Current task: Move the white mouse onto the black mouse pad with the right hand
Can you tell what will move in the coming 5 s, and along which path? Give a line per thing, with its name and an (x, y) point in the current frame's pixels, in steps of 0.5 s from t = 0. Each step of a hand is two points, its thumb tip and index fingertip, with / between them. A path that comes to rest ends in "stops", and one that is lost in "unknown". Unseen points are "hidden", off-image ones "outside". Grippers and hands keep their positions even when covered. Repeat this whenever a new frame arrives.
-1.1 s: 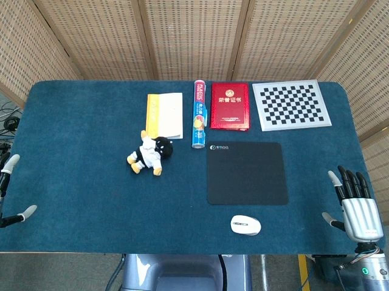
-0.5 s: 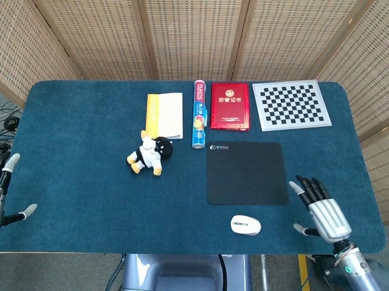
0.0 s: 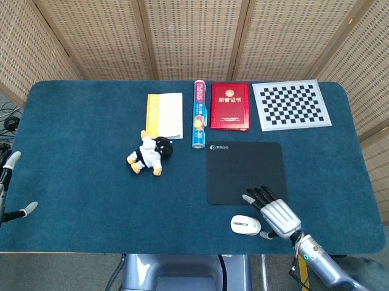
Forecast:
white computer mouse: (246, 225) (246, 225) (244, 221) (240, 217) (239, 192) (251, 168) (258, 163) (253, 170) (246, 172) (242, 172) (242, 172)
left robot hand: (36, 203)/(19, 153) (36, 203)/(19, 152) (35, 202)/(17, 151) (32, 202)/(12, 152) (32, 201)/(12, 151) (34, 199)/(15, 149) (34, 198)/(16, 147) (33, 197)/(15, 146) (33, 197)/(15, 146) (34, 199)/(16, 147) (37, 201)/(19, 150)
right robot hand: (260, 233)/(243, 196) (255, 237)/(239, 200) (247, 231)/(235, 202) (242, 227)/(235, 205) (240, 202)/(237, 182) (248, 177)/(252, 159) (251, 169)/(262, 154) (246, 175)/(257, 162) (238, 176)/(253, 157) (240, 176)/(258, 142) (261, 172)/(266, 132)

